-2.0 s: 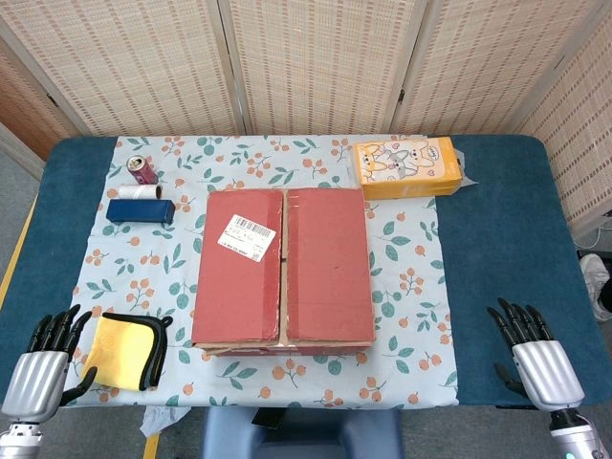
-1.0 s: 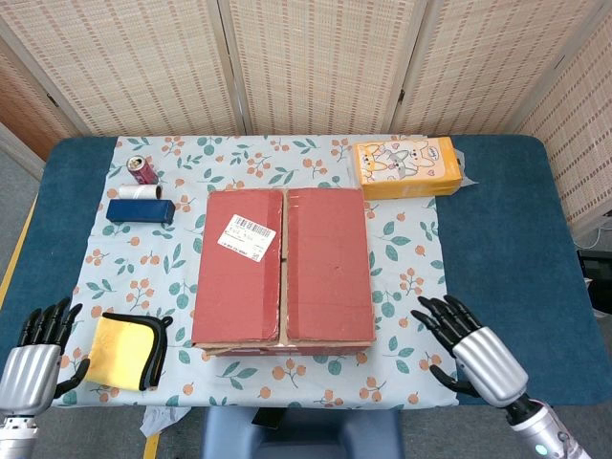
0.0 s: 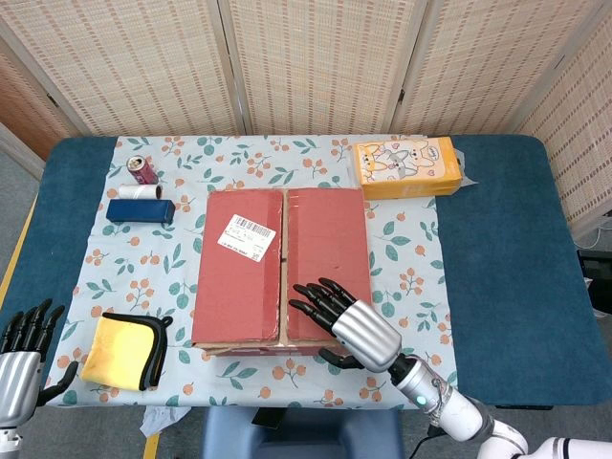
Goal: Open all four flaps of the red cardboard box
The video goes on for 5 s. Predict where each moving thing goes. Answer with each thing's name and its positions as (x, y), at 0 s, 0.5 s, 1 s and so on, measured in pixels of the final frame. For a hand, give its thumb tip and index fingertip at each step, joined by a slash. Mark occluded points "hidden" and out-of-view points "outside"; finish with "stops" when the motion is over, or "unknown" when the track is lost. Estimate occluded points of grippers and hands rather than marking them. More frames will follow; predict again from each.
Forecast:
red cardboard box: (284, 271) (284, 271) (284, 270) (287, 269) (289, 270) (301, 272) stops
left robot hand: (76, 362)/(63, 306) (67, 364)/(51, 308) (67, 365)/(51, 309) (67, 364)/(51, 307) (81, 369)/(72, 312) (131, 368)/(134, 315) (182, 357)/(199, 308) (210, 351)/(231, 299) (230, 343)/(253, 292) (241, 339)/(265, 286) (244, 333)/(267, 279)
right robot hand: (320, 351)/(290, 302) (299, 344)/(267, 296) (295, 339)/(260, 283) (349, 322)/(328, 270) (448, 345)/(446, 292) (488, 348)/(495, 294) (501, 329)/(515, 274) (503, 326)/(517, 272) (505, 325)/(520, 270) (510, 324)/(527, 269) (512, 325)/(529, 269)

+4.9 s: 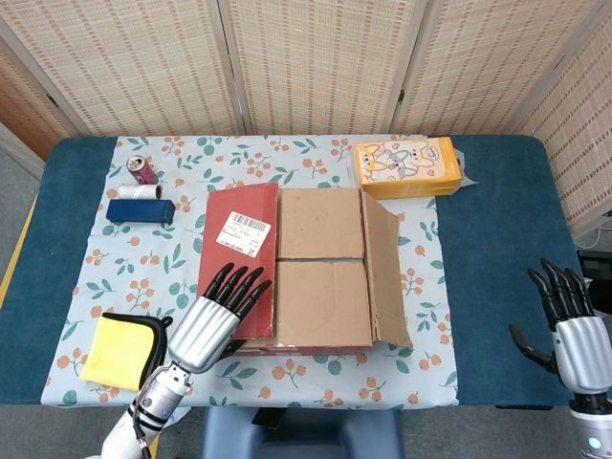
red cardboard box: (299, 271) (301, 270) (301, 270) (292, 269) (273, 270) (282, 271) (286, 272) stops
left robot hand: (247, 335)/(271, 281) (234, 329)/(252, 270) (219, 317)/(232, 261) (189, 306)/(192, 250) (136, 297)/(126, 240) (98, 305)/(83, 249) (94, 328)/(82, 275) (86, 338)/(74, 286) (75, 339)/(59, 285) (67, 338)/(48, 283) (60, 335)/(39, 280)
right robot hand: (512, 325)/(529, 269) (512, 326)/(528, 270) (511, 328)/(527, 271) (510, 328)/(526, 272) (508, 328)/(524, 272) (501, 328)/(512, 272) (450, 316)/(444, 259) (376, 287)/(356, 232) (341, 271)/(317, 220) (332, 262)/(309, 210) (306, 243)/(302, 177)

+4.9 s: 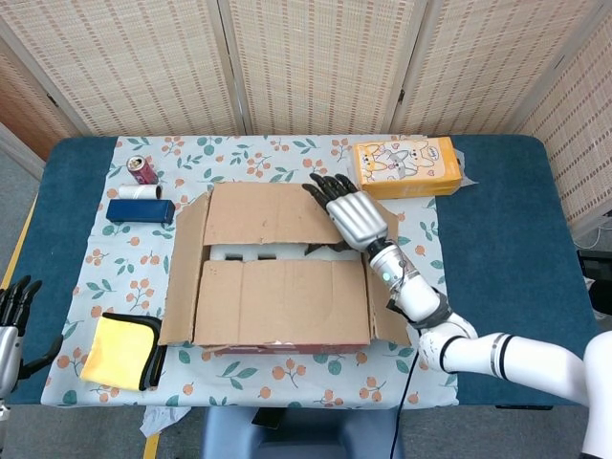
red cardboard box: (286, 269) (286, 265) (285, 253) (285, 253) (286, 263) stops
left robot hand: (61, 336)/(41, 281) (53, 331)/(31, 277) (43, 327)/(17, 273) (33, 324)/(6, 272) (34, 323)/(7, 271) (40, 324)/(16, 271) (42, 324)/(19, 272) (44, 324)/(20, 272) (47, 324)/(25, 272) (54, 324)/(33, 271) (62, 323)/(44, 271)
right robot hand: (305, 252)/(302, 186) (312, 205)/(303, 142) (316, 160)/(305, 99) (318, 142)/(311, 83) (321, 168)/(313, 111) (326, 220)/(313, 164) (331, 246)/(319, 194) (328, 264)/(313, 212) (334, 271)/(313, 216) (345, 277)/(318, 215) (358, 299)/(326, 229)

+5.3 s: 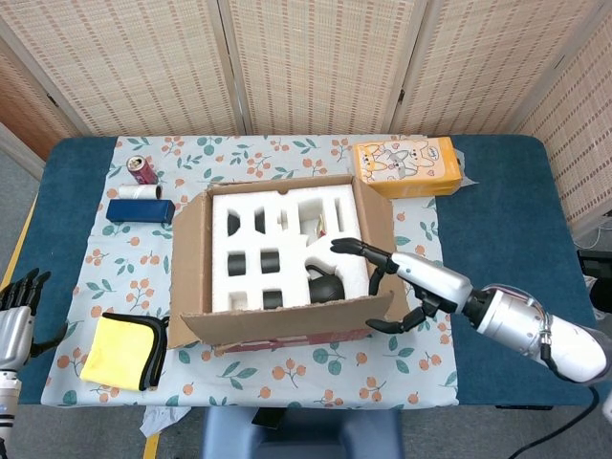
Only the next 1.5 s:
red cardboard box: (286, 263) (289, 298) (288, 282) (288, 281)
right robot hand: (366, 322)/(331, 248) (398, 350)/(362, 277) (445, 329)/(414, 267) (478, 319)/(457, 266)

